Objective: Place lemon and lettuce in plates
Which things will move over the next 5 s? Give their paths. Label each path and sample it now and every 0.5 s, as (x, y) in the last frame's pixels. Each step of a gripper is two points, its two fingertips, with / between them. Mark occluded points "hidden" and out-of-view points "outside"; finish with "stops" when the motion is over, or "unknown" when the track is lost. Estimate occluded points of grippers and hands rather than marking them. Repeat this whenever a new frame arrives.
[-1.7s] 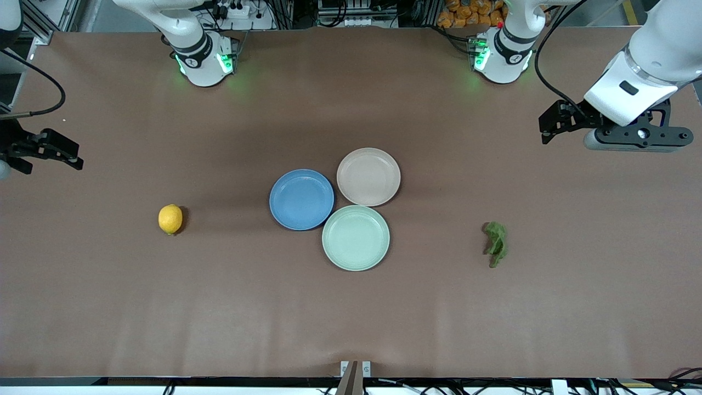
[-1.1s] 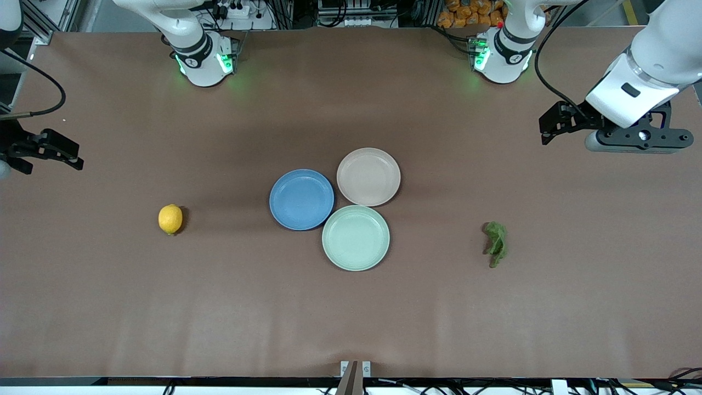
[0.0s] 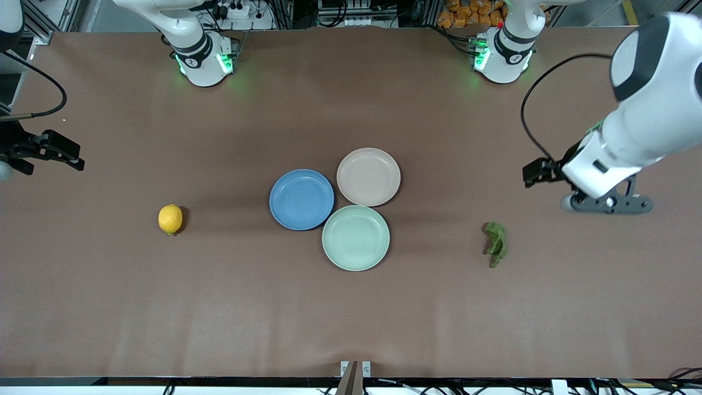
robot's left gripper: (527, 185)/(569, 187) (508, 211)/(547, 215) (505, 230)/(540, 233) (501, 243)/(534, 247) (495, 245)/(527, 248) (488, 242)/(519, 245) (483, 240)/(512, 243) (481, 241)/(509, 245) (488, 244)/(499, 246) (495, 249)/(496, 249) (476, 241)/(477, 241)
robot's right gripper: (35, 171)/(81, 167) (35, 171)/(82, 167) (34, 167)/(79, 163) (49, 172)/(92, 169) (76, 185)/(115, 182) (97, 199)/(132, 197) (111, 205)/(144, 206) (128, 212)/(158, 214) (137, 218)/(166, 220) (149, 219)/(176, 222) (161, 218)/(188, 222)

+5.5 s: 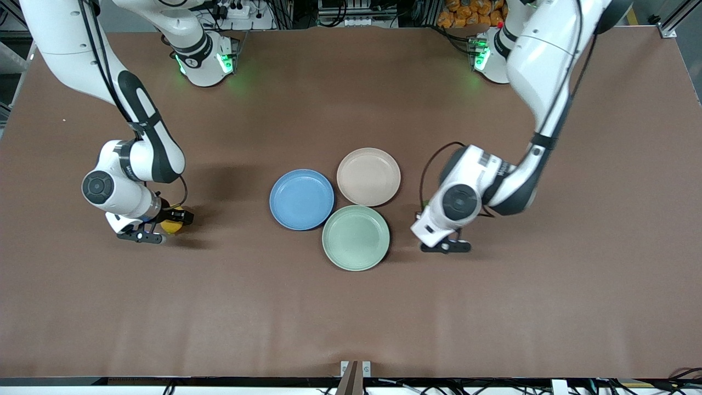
yellow lemon: (170, 219) (171, 221) (171, 222) (170, 224) (203, 223) (245, 216) (265, 210) (284, 204) (296, 201) stops
robot's left gripper: (435, 221)/(436, 221) (404, 200)/(405, 200) (391, 181)/(392, 181) (389, 172)/(391, 172) (380, 172)/(399, 170) (384, 185)/(414, 180) (414, 206)/(444, 199) (445, 218)/(478, 212) (477, 215)/(511, 213) (501, 193)/(535, 193) (521, 172)/(557, 170)
robot's right gripper: (164, 218)/(189, 221) (168, 219)/(188, 221) (168, 222)/(185, 223) (167, 223)/(184, 224) (198, 224)/(215, 222) (237, 217)/(255, 216) (263, 205)/(282, 205) (281, 197)/(299, 197) (289, 199)/(306, 198) (293, 200)/(310, 200) (290, 200)/(313, 199)

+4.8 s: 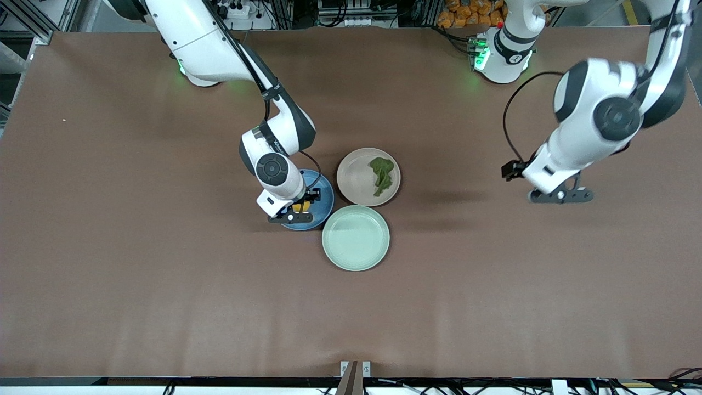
robot's left gripper: (509, 179)/(544, 178) (535, 170)/(573, 168) (556, 173)/(598, 170) (563, 160)/(607, 157) (572, 140)/(618, 137) (582, 132)/(631, 132) (578, 131)/(628, 132) stops
robot's right gripper: (292, 200)/(312, 200) (287, 200)/(315, 199) (285, 202)/(313, 202) (281, 202)/(310, 202) (266, 205)/(297, 206) (236, 220)/(267, 219) (196, 226)/(231, 226) (164, 230)/(201, 229) (109, 222)/(148, 222) (73, 204)/(115, 205) (50, 185)/(95, 185)

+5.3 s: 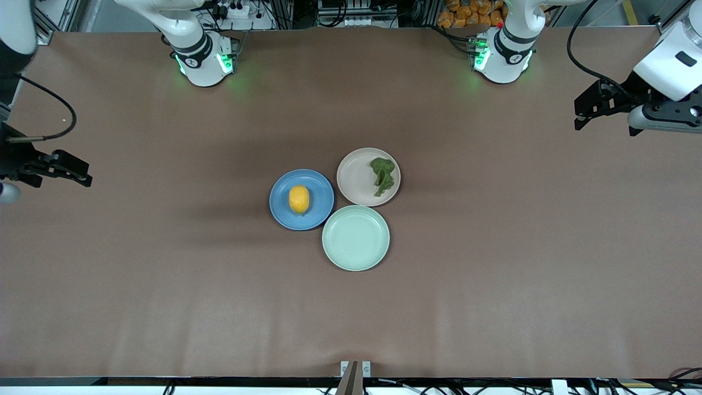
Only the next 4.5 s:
robot's right gripper: (43, 183)/(89, 182) (29, 180)/(74, 179) (24, 173)/(68, 172) (27, 175)/(71, 174) (28, 179)/(73, 177) (23, 179)/(68, 179) stops

